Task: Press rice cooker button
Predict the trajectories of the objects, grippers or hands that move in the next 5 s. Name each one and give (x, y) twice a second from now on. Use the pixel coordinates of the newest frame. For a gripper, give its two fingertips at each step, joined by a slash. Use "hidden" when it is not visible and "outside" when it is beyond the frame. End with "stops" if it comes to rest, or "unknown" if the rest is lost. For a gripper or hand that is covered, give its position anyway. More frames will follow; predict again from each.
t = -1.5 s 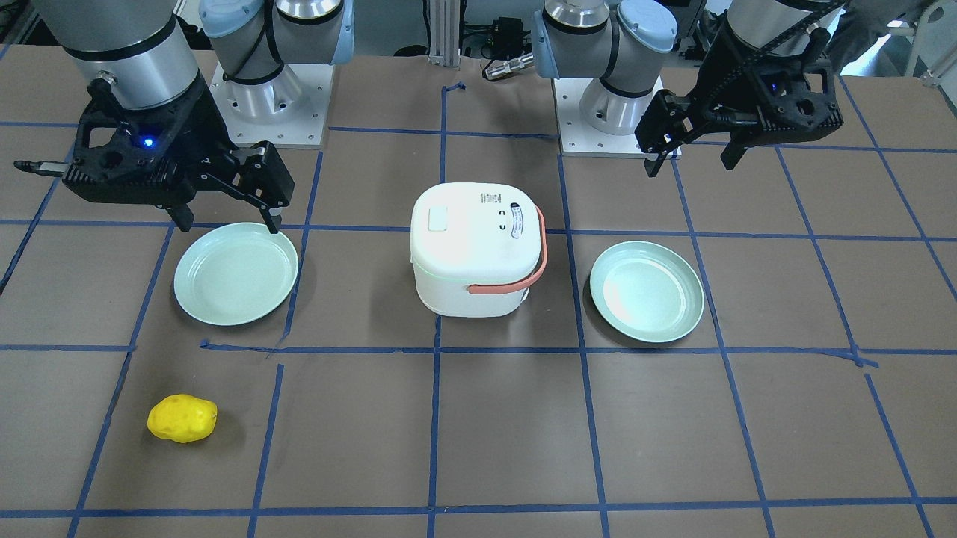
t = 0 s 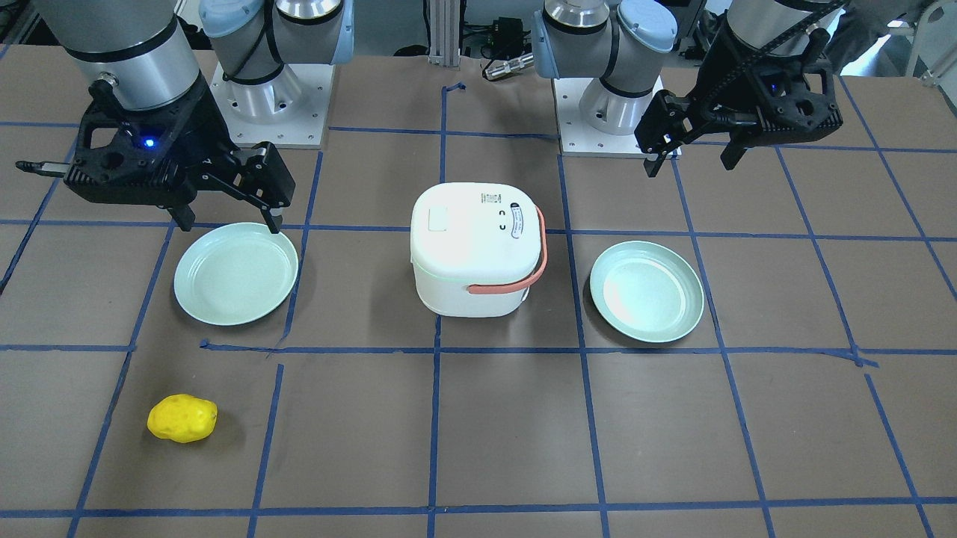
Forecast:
robot's right gripper: (270, 226)/(189, 222) (269, 228)/(189, 224) (275, 226)/(200, 223) (324, 204)/(261, 198) (370, 185)/(362, 184) (411, 190)/(410, 189) (422, 201)/(422, 201) (426, 206)/(426, 206) (430, 214)/(430, 214) stops

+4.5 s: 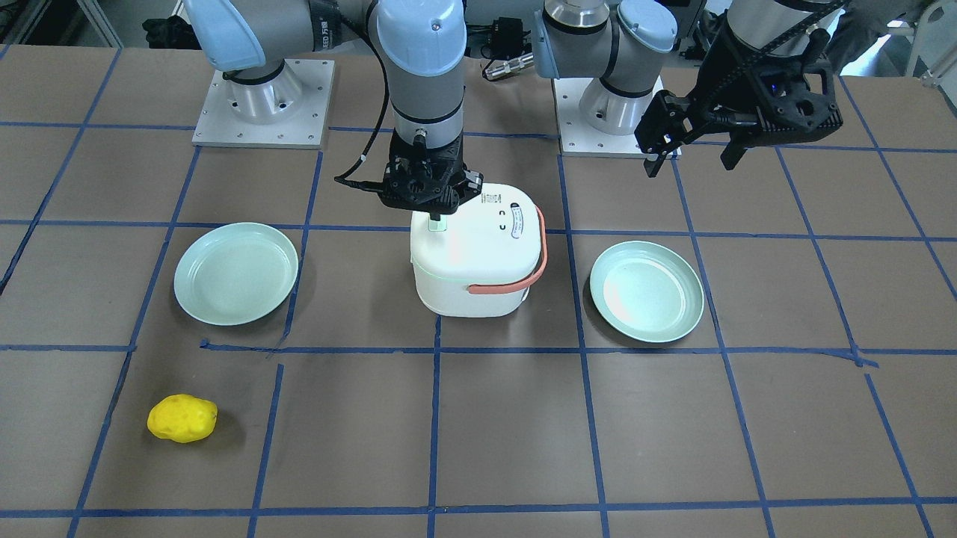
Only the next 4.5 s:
white rice cooker lid: (476, 230) (475, 230) (474, 230) (476, 227) (507, 210) (544, 190) stops
robot's right gripper: (431, 217)/(431, 217) (431, 218)/(431, 218) (430, 222)/(430, 222) (431, 221)/(430, 221) (428, 195)/(427, 195) (381, 211)/(342, 207) (294, 228)/(214, 223) (236, 207)/(150, 200) (243, 196)/(158, 190) (250, 195)/(166, 190)

